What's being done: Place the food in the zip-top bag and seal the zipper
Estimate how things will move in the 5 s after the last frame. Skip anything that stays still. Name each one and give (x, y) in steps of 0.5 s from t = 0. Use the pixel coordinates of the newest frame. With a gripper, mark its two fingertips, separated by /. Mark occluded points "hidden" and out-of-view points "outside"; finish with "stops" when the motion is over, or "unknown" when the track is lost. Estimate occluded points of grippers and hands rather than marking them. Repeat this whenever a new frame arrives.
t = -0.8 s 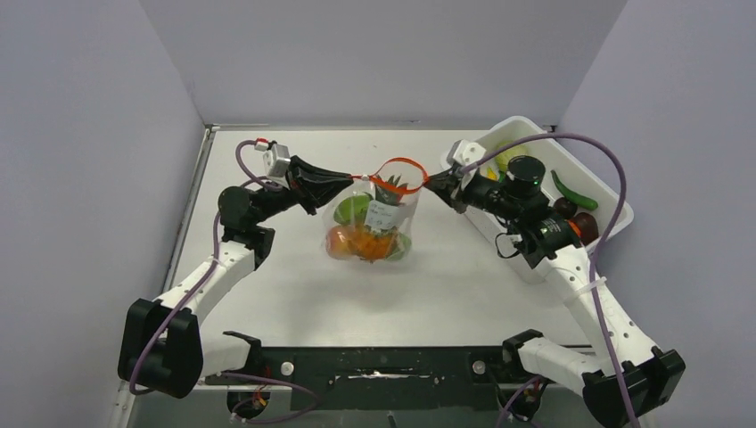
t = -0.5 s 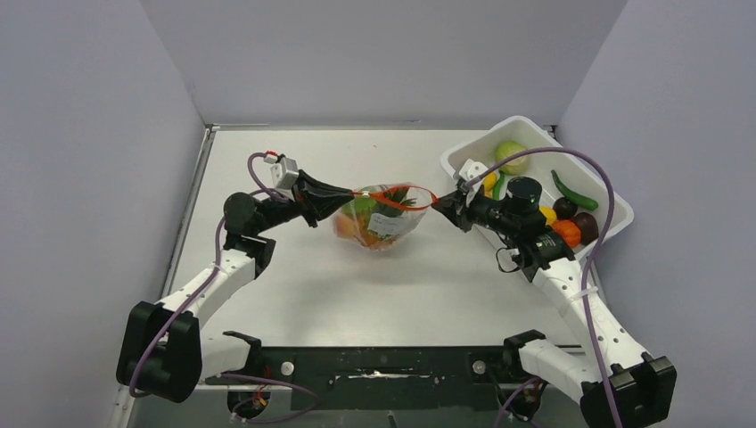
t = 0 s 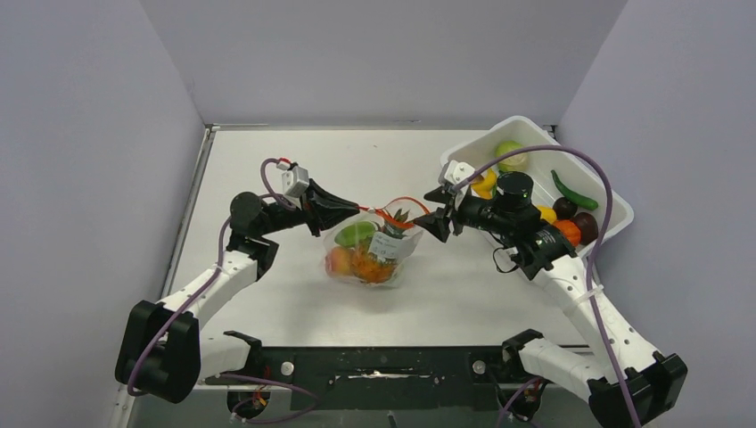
clear zip-top bag of toy fruit with red zipper: (373, 245) (377, 246) (378, 253) (375, 246) (374, 242) (374, 236) (370, 233) (362, 240) (351, 239) (364, 221) (381, 219)
robot's left gripper: (359, 208)/(359, 208) (364, 213)/(364, 213) (365, 216)/(365, 216) (361, 214)/(361, 214) (344, 208)/(344, 208) (331, 201)/(331, 201) (325, 199)/(325, 199) (322, 198)/(322, 198) (311, 202)/(311, 202) (285, 178)/(304, 183) (276, 180)/(299, 182)
robot's right gripper: (414, 217)/(422, 198) (378, 217)/(384, 194) (369, 219)/(371, 209) (369, 216)/(370, 214) (376, 212)/(377, 210) (405, 211)/(405, 208) (421, 211)/(422, 209) (416, 223)/(417, 221) (402, 230)/(403, 229) (416, 212)/(417, 211) (422, 199)/(435, 191)

